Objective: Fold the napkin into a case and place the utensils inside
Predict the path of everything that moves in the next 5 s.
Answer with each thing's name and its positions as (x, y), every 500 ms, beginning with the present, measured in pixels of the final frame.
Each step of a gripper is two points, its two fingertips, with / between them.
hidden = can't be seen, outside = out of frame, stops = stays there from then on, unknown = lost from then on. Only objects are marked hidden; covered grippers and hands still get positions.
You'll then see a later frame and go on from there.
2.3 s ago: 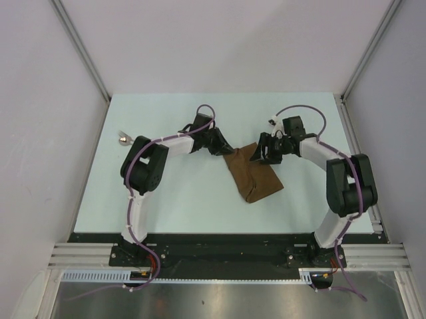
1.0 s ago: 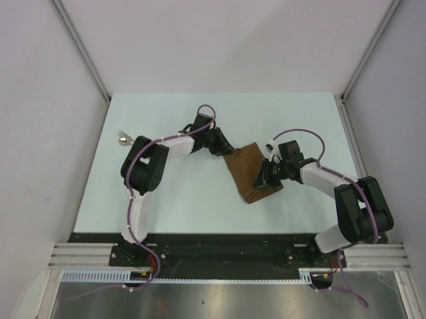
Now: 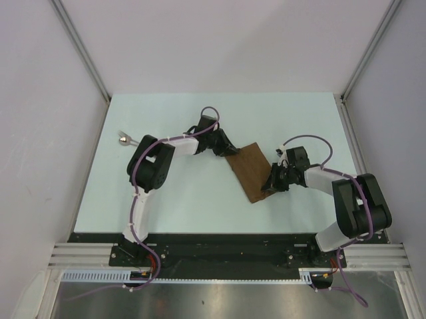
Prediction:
robot's left gripper: (236, 153)/(238, 152) (235, 152)/(237, 151) (236, 152)/(237, 151) (236, 153)/(236, 153) (236, 153)/(236, 153) (235, 153)/(237, 151) (239, 151)/(241, 150) (239, 151)/(246, 147) (248, 171)/(250, 170) (249, 177)/(251, 176) (246, 175)/(248, 175)
robot's right gripper: (263, 189)/(263, 189) (262, 179)/(271, 181) (236, 173)/(236, 173) (238, 185)/(238, 185) (248, 195)/(248, 195) (254, 189)/(255, 189) (255, 191)/(256, 191) (262, 160)/(279, 163) (266, 155)/(280, 153) (263, 163)/(273, 164) (257, 177)/(265, 179)

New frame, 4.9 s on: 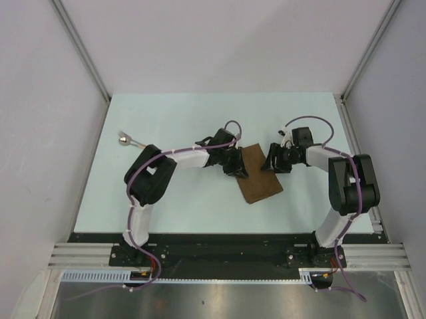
brown cloth napkin: (254, 173) (248, 178) (245, 180) stops
robot's left gripper: (246, 177)/(248, 176) (245, 171)/(247, 171) (238, 186)/(250, 186) (250, 184)/(265, 189) (246, 185)/(260, 189) (254, 188)/(254, 188) (254, 189)/(259, 190) (252, 201)/(260, 206) (252, 206)/(260, 212) (256, 207)/(256, 207) (253, 201)/(253, 201)
robot's right gripper: (261, 170)/(270, 172) (259, 178)/(268, 181) (256, 177)/(260, 179) (255, 178)/(255, 178) (256, 179)/(256, 179) (257, 177)/(261, 181) (259, 175)/(266, 180) (273, 177)/(281, 184) (279, 182)/(286, 189) (274, 186)/(282, 194) (262, 181)/(268, 190)

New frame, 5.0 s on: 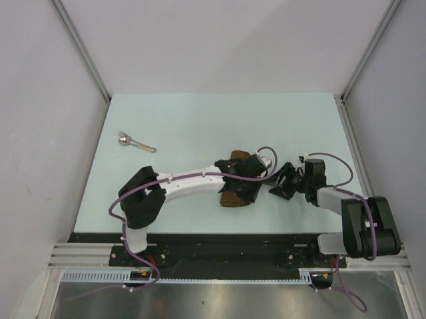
brown cloth napkin: (244, 179) (244, 180) (244, 181) (244, 183) (245, 183) (245, 186) (245, 188) (245, 190) stops
robot's left gripper: (253, 201)/(253, 201) (252, 204)/(252, 204) (252, 202)/(252, 202) (252, 201)/(252, 201) (252, 204)/(252, 204) (257, 206)/(257, 206) (255, 213)/(255, 213) (255, 214)/(255, 214) (256, 213)/(256, 213) (256, 213)/(256, 213) (250, 194)/(250, 194)
robot's right gripper: (263, 181)/(270, 190) (259, 176)/(264, 184) (260, 166)/(268, 180) (260, 168)/(263, 174) (264, 169)/(264, 169) (262, 168)/(263, 168) (268, 165)/(268, 165) (267, 161)/(271, 168) (261, 172)/(267, 179) (262, 178)/(262, 178) (262, 178)/(262, 178)

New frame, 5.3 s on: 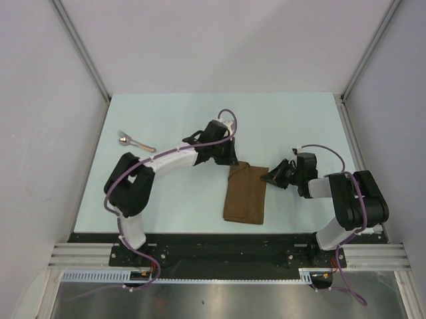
brown cloth napkin: (246, 193) (246, 194) (238, 196) (235, 193) stops
robot's left gripper: (239, 165)/(239, 165) (244, 169)/(244, 169) (245, 170)/(245, 170) (233, 169)/(238, 168) (224, 183)/(241, 185) (224, 192)/(234, 193) (228, 195)/(229, 195) (228, 196)/(229, 196) (229, 196)/(229, 196) (225, 200)/(233, 201) (226, 207)/(227, 207)
robot's right gripper: (262, 177)/(262, 177) (259, 176)/(259, 176) (240, 175)/(240, 175) (238, 176)/(238, 176) (236, 175)/(236, 175) (233, 173)/(237, 175) (237, 170)/(242, 174) (236, 168)/(240, 171) (238, 170)/(238, 171) (237, 169)/(237, 169) (233, 170)/(235, 171)

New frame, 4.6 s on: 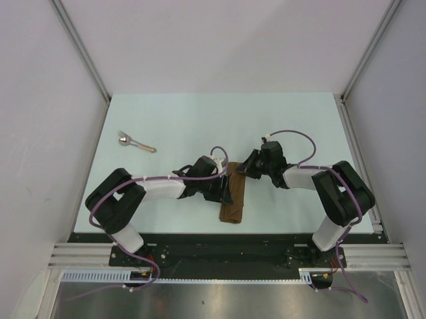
brown cloth napkin: (233, 193) (232, 193) (237, 193) (240, 193) (241, 193) (241, 193) (241, 193) (241, 193) (241, 193) (240, 193) (244, 196)
robot's left gripper: (224, 202)/(233, 203) (227, 207)/(227, 207) (231, 207)/(231, 207) (240, 206)/(240, 206) (240, 206)/(240, 206) (240, 206)/(240, 206) (240, 206)/(240, 206) (240, 207)/(240, 206) (240, 207)/(240, 207) (224, 188)/(226, 188) (226, 175)/(228, 176)
robot's right gripper: (237, 170)/(237, 170) (231, 169)/(235, 172) (232, 169)/(240, 172) (238, 171)/(246, 171) (233, 173)/(240, 171) (234, 171)/(237, 170) (234, 172)/(238, 172) (230, 172)/(236, 171) (233, 171)/(233, 171) (234, 168)/(234, 168) (236, 172)/(236, 172)

